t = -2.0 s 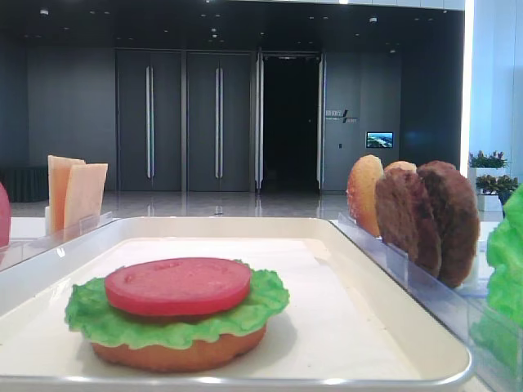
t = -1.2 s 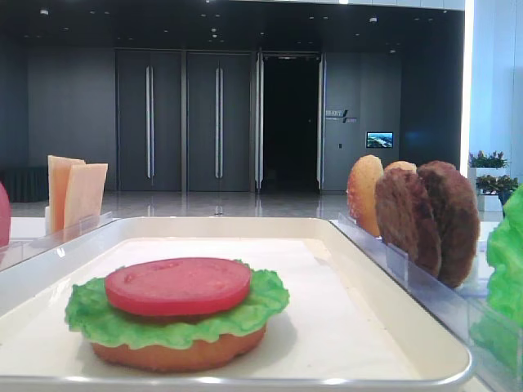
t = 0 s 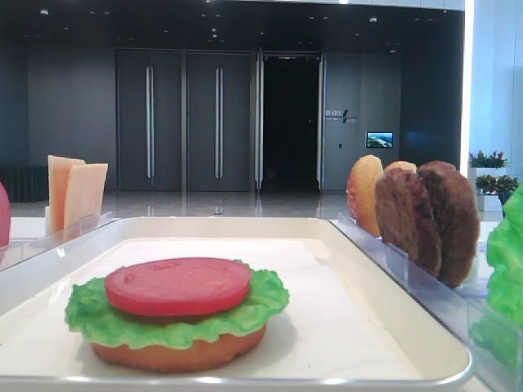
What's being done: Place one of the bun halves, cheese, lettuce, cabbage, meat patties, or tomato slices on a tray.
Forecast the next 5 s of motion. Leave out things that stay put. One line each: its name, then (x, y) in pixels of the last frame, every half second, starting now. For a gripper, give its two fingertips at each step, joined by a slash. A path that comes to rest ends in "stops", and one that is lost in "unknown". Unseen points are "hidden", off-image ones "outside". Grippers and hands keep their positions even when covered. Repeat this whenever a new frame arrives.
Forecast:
robot's right gripper: outside outside outside outside outside outside (422, 85)/(496, 99) (367, 124)/(435, 138) (349, 155)/(414, 167) (347, 187)/(409, 196) (364, 219)/(414, 222)

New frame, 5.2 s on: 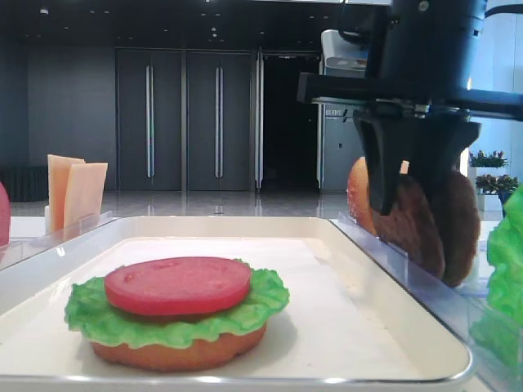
brown meat patty: (407, 227) (394, 159) (302, 82) (169, 69) (138, 143) (158, 210) (160, 223) (169, 239) (179, 266) (181, 270) (181, 270)
robot's right gripper: (385, 221)/(409, 222) (394, 172)/(412, 173) (292, 20)/(312, 33) (145, 43)/(166, 63) (149, 137)/(168, 155) (162, 185)/(178, 202) (166, 195)/(182, 212) (168, 200)/(206, 237) (226, 141)/(281, 180) (392, 81)/(444, 95) outside

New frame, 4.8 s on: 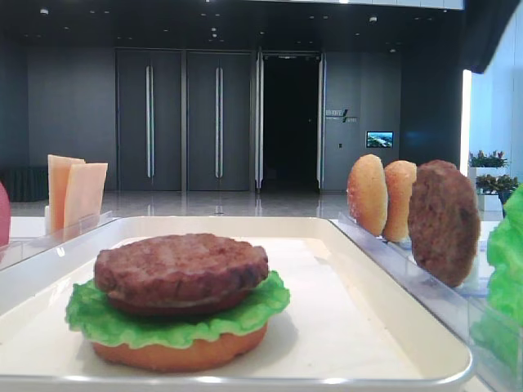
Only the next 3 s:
robot's right gripper: (518, 85)/outside outside stops

